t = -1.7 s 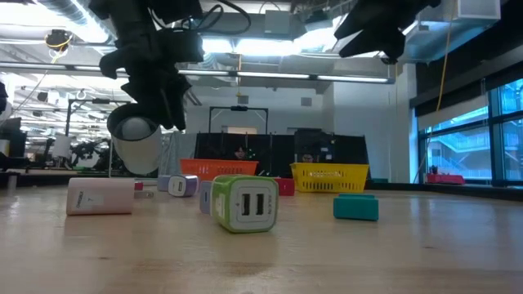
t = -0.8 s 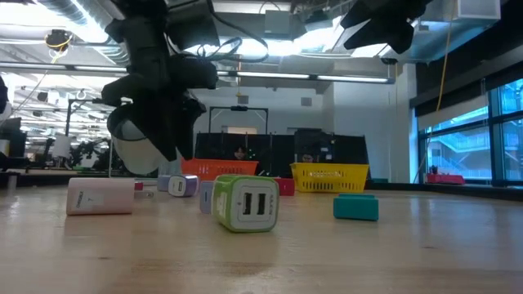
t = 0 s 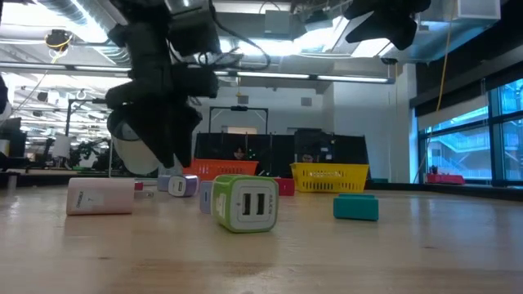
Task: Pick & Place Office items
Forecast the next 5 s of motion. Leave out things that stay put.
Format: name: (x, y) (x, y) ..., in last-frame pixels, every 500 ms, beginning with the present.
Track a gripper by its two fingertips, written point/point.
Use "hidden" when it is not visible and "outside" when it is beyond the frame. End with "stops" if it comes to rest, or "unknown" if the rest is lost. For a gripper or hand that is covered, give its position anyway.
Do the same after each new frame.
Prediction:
purple and white USB charger: (183, 185) (183, 185) (183, 185) (181, 183) (180, 184) (180, 185) (200, 158) (230, 114) (237, 95) (231, 93) (213, 119)
robot's left gripper: (187, 166)/(171, 167) (195, 173)/(180, 176) (192, 173)/(176, 177) (191, 180)/(176, 185) (187, 182)/(175, 185) (186, 181)/(177, 184) (207, 156)/(201, 159) (231, 108)/(229, 113) (241, 89)/(242, 88) (231, 90)/(233, 88) (214, 114)/(216, 113)
robot's right gripper: (346, 18)/(348, 41) (349, 14)/(350, 38) (349, 14)/(350, 38) (352, 4)/(351, 30) (351, 1)/(349, 27) (351, 1)/(349, 27) (351, 0)/(349, 26) (344, 8)/(346, 29) (350, 0)/(350, 24) stops

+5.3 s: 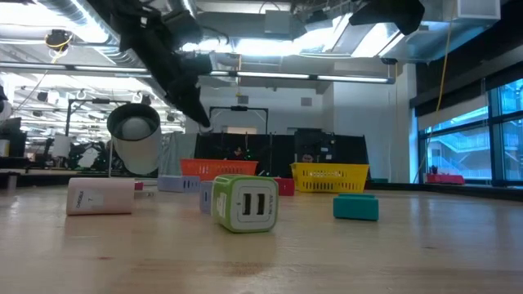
purple and white USB charger: (205, 127) (199, 149) hidden hidden hidden hidden hidden hidden hidden hidden hidden
robot's left gripper: (206, 125)/(208, 125) (199, 148)/(200, 149) (194, 163)/(195, 163) (192, 162)/(194, 163) (188, 143)/(188, 142) (161, 101)/(158, 96) (136, 118)/(126, 115) (135, 122)/(126, 119) (131, 151)/(119, 150) (129, 166)/(117, 166) (124, 172)/(111, 172)

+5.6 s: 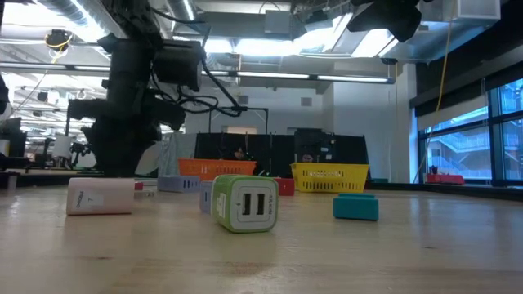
flat red power bank: (124, 185) (125, 185) (126, 185) (126, 185) (160, 136) (197, 34) (204, 13) (204, 10) (203, 6) (199, 1) (199, 0)
robot's left gripper: (126, 182)/(112, 182) (121, 193)/(105, 196) (124, 186)/(116, 187) (124, 185)/(116, 187) (164, 139)/(158, 136) (209, 32)/(200, 16) (210, 22)/(200, 5) (208, 14)/outside (211, 13)/outside (211, 2)/outside outside
robot's right gripper: (353, 3)/(350, 29) outside/(350, 26) outside/(349, 26) (350, 4)/(348, 28) (336, 67)/(342, 73) (305, 47)/(309, 53) outside/(275, 6) (249, 7)/(248, 16) outside outside outside

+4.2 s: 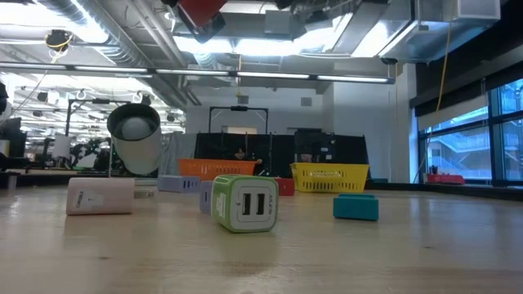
flat red power bank: (202, 3) (199, 0) (198, 0) (195, 0) (196, 3) (208, 8) (230, 20) (258, 60) (285, 95) (309, 120) (319, 143)
robot's left gripper: (212, 9)/outside outside outside outside outside (226, 33)/(216, 12) (227, 63)/(224, 57) (202, 81)/(202, 80) (186, 106)/(184, 107) (183, 111)/(181, 113) (183, 111)/(181, 113)
robot's right gripper: outside outside outside outside outside outside (239, 19)/(241, 21) (269, 63)/(271, 65) (290, 92)/(293, 92) (318, 115)/(320, 116) (325, 137)/(328, 137)

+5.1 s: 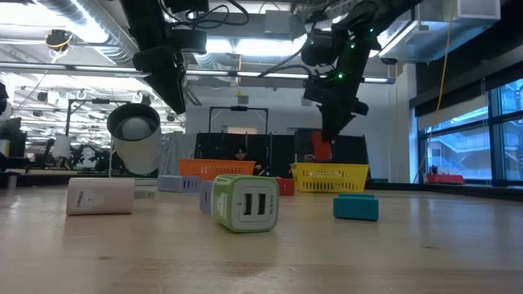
flat red power bank: (321, 147) (319, 153) (317, 158) (315, 164) (315, 164) (315, 164) (315, 164) (315, 164) (315, 164) (315, 164) hidden
robot's left gripper: (183, 111)/(181, 113) (182, 112)/(180, 113) (182, 112)/(180, 113) (182, 112)/(179, 113) (182, 112)/(179, 113) (241, 31)/(240, 22) (183, 4)/outside (169, 20)/(164, 9) (156, 23)/(151, 12) (155, 23)/(149, 11) (152, 27)/(145, 16)
robot's right gripper: (325, 141)/(328, 141) (319, 158)/(324, 158) (316, 158)/(324, 158) (312, 131)/(324, 134) (293, 107)/(308, 116) (280, 25)/(294, 36) (281, 49)/(296, 61) (264, 93)/(282, 105) (261, 127)/(281, 138) (274, 148)/(298, 158) (273, 154)/(301, 165)

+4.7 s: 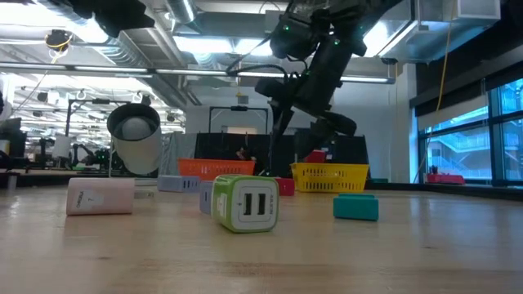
red wall charger: (279, 186) (279, 186) (279, 186) (279, 186) (277, 186) (276, 186) (271, 186) (267, 184) (264, 165) (256, 135) (246, 131)
robot's left gripper: (154, 23)/(146, 12) (151, 27)/(143, 16) (150, 31)/(141, 19) (152, 36)/(142, 25) (152, 36)/(142, 26) (152, 36)/(142, 25) (150, 37)/(140, 25) (150, 37)/(140, 25) (150, 37)/(141, 25) (152, 36)/(144, 23) (159, 31)/(153, 18)
robot's right gripper: (273, 148)/(300, 159) (272, 161)/(300, 172) (269, 169)/(297, 180) (265, 177)/(294, 189) (261, 176)/(289, 189) (259, 183)/(288, 196) (257, 188)/(279, 198) (254, 183)/(275, 193) (252, 158)/(272, 170) (251, 112)/(268, 125) (242, 90)/(255, 103)

